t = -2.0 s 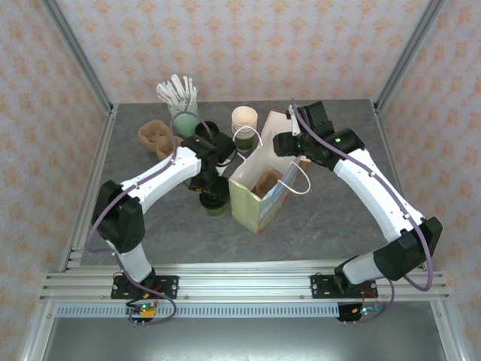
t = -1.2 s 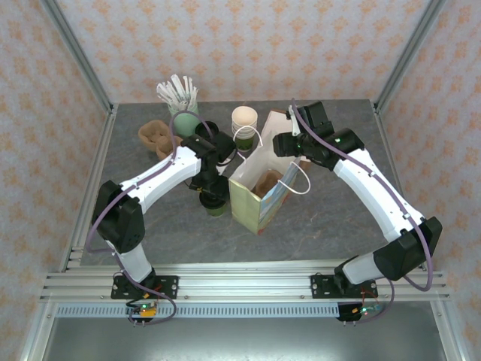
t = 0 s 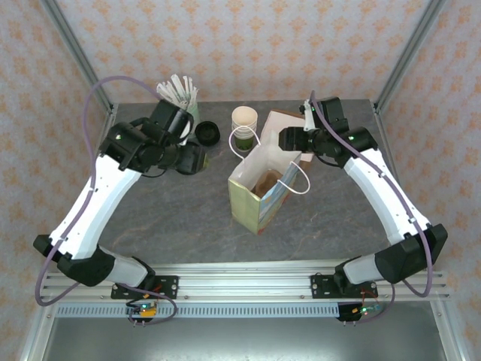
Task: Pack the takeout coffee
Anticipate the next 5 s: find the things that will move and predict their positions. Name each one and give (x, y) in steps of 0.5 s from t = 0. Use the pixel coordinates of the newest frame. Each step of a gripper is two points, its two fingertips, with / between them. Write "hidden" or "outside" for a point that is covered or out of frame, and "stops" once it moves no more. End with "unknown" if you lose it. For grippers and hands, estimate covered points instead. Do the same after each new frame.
green coffee cup with black lid: (193, 159) (205, 152) (218, 144) (231, 150) (243, 162) (250, 173) (247, 175) (245, 176) (243, 178) stops
colorful paper bag with white handles: (264, 185) (262, 186) (260, 187) (259, 187) (259, 187) (259, 187) (257, 188) (254, 189) stops
robot's left gripper: (177, 154)/(197, 159) (172, 135)/(193, 140) (192, 136)/(212, 144) (212, 144)/(230, 154) (225, 155)/(243, 165) (236, 161)/(253, 172) (239, 164)/(256, 174) (237, 164)/(254, 174) (231, 164)/(249, 173) stops
robot's right gripper: (283, 140)/(303, 140) (274, 146)/(291, 149) (271, 145)/(288, 149) (278, 135)/(297, 140) (291, 130)/(312, 133) (293, 135)/(315, 137) (283, 146)/(299, 148) (276, 147)/(289, 150) (272, 149)/(285, 152) (277, 148)/(294, 150) (283, 145)/(302, 147)

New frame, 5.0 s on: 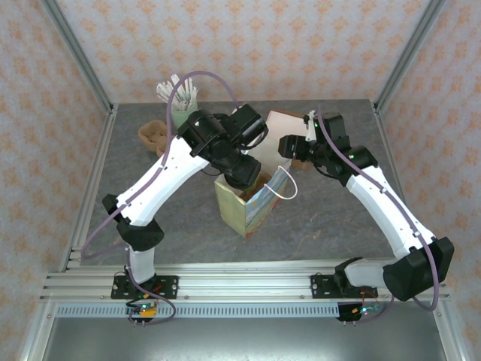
robot's left gripper: (232, 166)/(250, 174) (233, 171)/(250, 180) (235, 176)/(251, 186) (234, 175)/(250, 186) (229, 172)/(245, 182) (232, 176)/(247, 186) (233, 177)/(248, 188) (232, 177)/(247, 187) (233, 176)/(248, 187) (231, 180)/(246, 191) (233, 179)/(246, 191)

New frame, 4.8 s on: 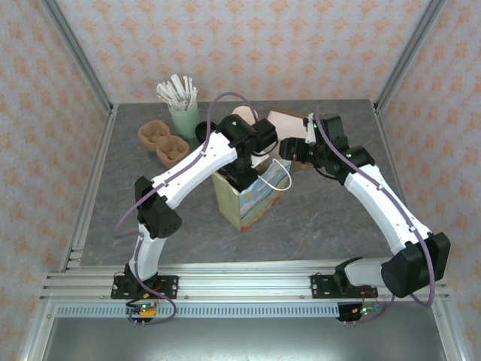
robot's right gripper: (283, 148)/(302, 150) (284, 148)/(301, 150) (282, 147)/(297, 148) (281, 146)/(295, 147) (282, 143)/(291, 144) (284, 145)/(286, 145) stops

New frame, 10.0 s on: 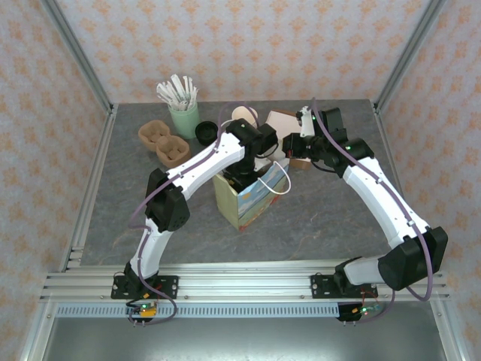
robot's left gripper: (237, 185)/(250, 195) (237, 185)/(250, 195) (237, 184)/(251, 195) (237, 181)/(252, 192) (237, 175)/(252, 187) (237, 168)/(254, 180) (237, 162)/(253, 174) (233, 169)/(250, 181) (235, 174)/(250, 186) (234, 179)/(249, 190) (234, 181)/(247, 191)

